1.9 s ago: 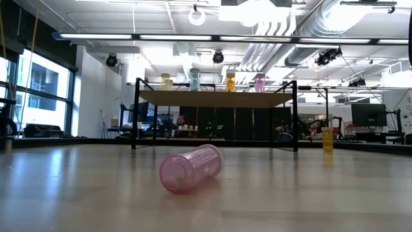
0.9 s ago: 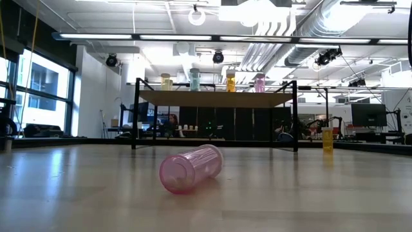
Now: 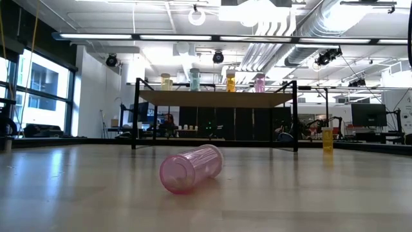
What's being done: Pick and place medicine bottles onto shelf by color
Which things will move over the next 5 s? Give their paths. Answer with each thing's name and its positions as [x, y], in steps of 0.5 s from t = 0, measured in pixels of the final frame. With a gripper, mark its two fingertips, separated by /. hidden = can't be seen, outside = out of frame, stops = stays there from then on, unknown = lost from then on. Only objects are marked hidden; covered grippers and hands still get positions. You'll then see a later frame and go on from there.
robot's left gripper: outside outside outside outside [139, 16]/outside [147, 18]/outside [149, 8]/outside [149, 6]/outside [149, 12]/outside [149, 8]/outside [149, 6]/outside
robot's right gripper: outside outside outside outside outside/[152, 1] outside outside outside outside outside outside/[150, 1]

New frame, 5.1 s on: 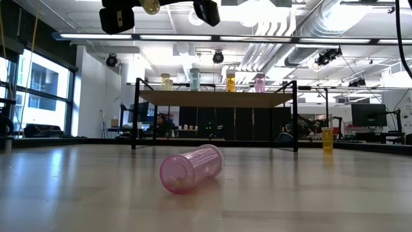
pale yellow medicine bottle: [149, 3] [148, 12] [148, 24] [156, 45] [151, 50] [150, 44] [158, 61] [161, 76] stops
robot's left gripper: [149, 6]/outside [148, 14]/outside [148, 27]/[150, 14] [157, 47]/[160, 39] [148, 50]/[151, 46] [149, 36]/[153, 32] [157, 57]/[161, 54] [160, 73]/[164, 72] [161, 76]/[164, 74] [159, 77]/[165, 75] [160, 72]/[166, 69]
robot's right gripper: outside/[150, 1] outside/[157, 8] outside/[178, 7] outside/[191, 10] [197, 21]/[205, 30] [206, 35]/[213, 42] [211, 42]/[219, 47] [213, 44]/[220, 49] stops

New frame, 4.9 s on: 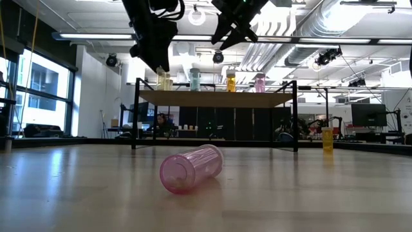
robot's left gripper: [160, 75]/[166, 72] [163, 52]/[170, 47] [156, 27]/[161, 20] [137, 27]/[143, 20] [133, 34]/[139, 26] [135, 32]/[140, 25] [136, 31]/[139, 24] [138, 30]/[139, 24] stops
robot's right gripper: [213, 44]/[221, 49] [221, 37]/[227, 42] [247, 39]/[253, 41] [274, 49]/[280, 48] [308, 61]/[318, 60] [323, 78]/[335, 79] [328, 93]/[343, 95] [324, 100]/[340, 103] [320, 112]/[336, 115] [318, 121]/[333, 123] [319, 124]/[334, 126]

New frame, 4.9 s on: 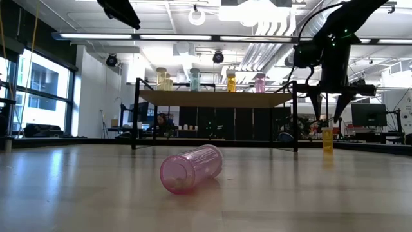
orange medicine bottle: [328, 139] [328, 139] [328, 139] [331, 131] [327, 107] [311, 82] [297, 52] [270, 30] [247, 10] [220, 4] [204, 0]
robot's left gripper: [139, 29]/[139, 25] [139, 29]/[139, 25] [138, 30]/[139, 26] [138, 30]/[139, 26] [139, 29]/[140, 24] [140, 29]/[141, 24] [143, 27]/[144, 22] [157, 17]/[158, 8] [172, 30]/[171, 17] [172, 21]/[166, 2] [156, 7]/outside
robot's right gripper: [319, 122]/[333, 124] [320, 133]/[336, 134] [322, 134]/[332, 134] [325, 126]/[335, 127] [322, 100]/[331, 103] [310, 77]/[316, 81] [299, 47]/[305, 52] [272, 23]/[277, 29] [249, 2]/[252, 10] outside outside

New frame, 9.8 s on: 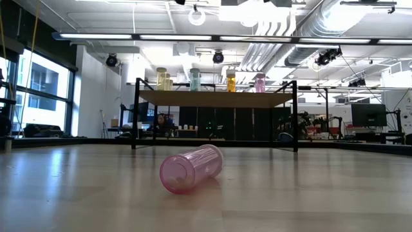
orange medicine bottle: hidden hidden hidden hidden hidden hidden hidden hidden [241, 31] [235, 62] [232, 76]
robot's right gripper: outside outside outside outside outside outside outside outside [239, 22]/[241, 27] [231, 57]/[233, 60] [228, 68]/[231, 69]

